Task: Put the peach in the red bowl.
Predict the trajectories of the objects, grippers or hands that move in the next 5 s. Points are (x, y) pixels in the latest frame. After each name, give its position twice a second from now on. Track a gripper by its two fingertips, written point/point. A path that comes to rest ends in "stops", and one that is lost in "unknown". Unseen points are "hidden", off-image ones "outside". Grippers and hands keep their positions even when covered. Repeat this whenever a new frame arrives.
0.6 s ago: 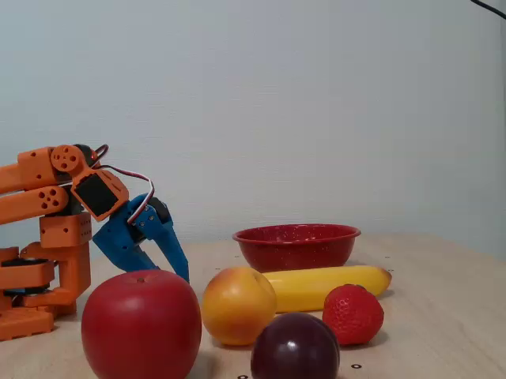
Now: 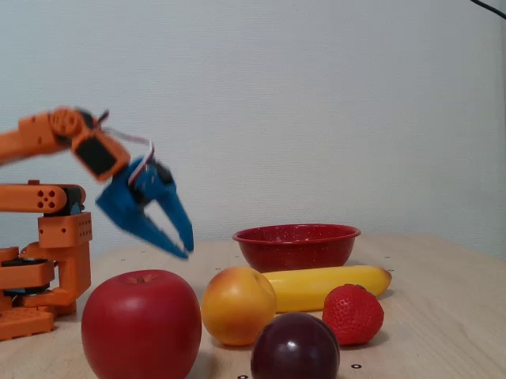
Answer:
yellow-orange peach: (239, 306) (239, 306) (239, 306) (238, 306) (234, 307) (232, 308) (232, 291) (236, 247) (240, 204) (277, 108) (289, 146)
blue gripper: (187, 257)/(191, 251) (185, 248)/(217, 240) (180, 247)/(242, 239) (168, 279)/(264, 277) (181, 307)/(279, 304) (182, 316)/(281, 312) (186, 307)/(282, 301) (194, 270)/(285, 258) (201, 233)/(287, 216) (263, 140)/(312, 103) (272, 168)/(318, 133)

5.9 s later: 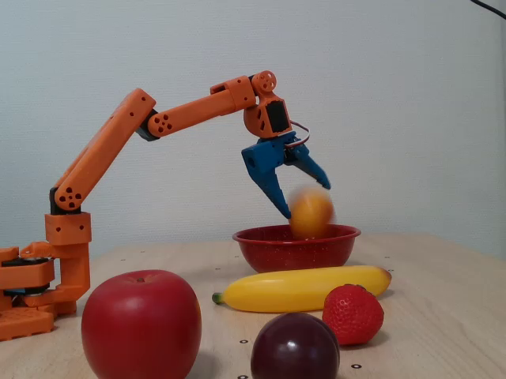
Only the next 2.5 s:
yellow-orange peach: (311, 214) (284, 238) (278, 245) (295, 244) (281, 246) (285, 246)
blue gripper: (289, 218)/(329, 189) (276, 181)/(301, 165) (236, 169)/(243, 162) (181, 234)/(186, 227) (187, 293)/(193, 286) (194, 288)/(198, 281)

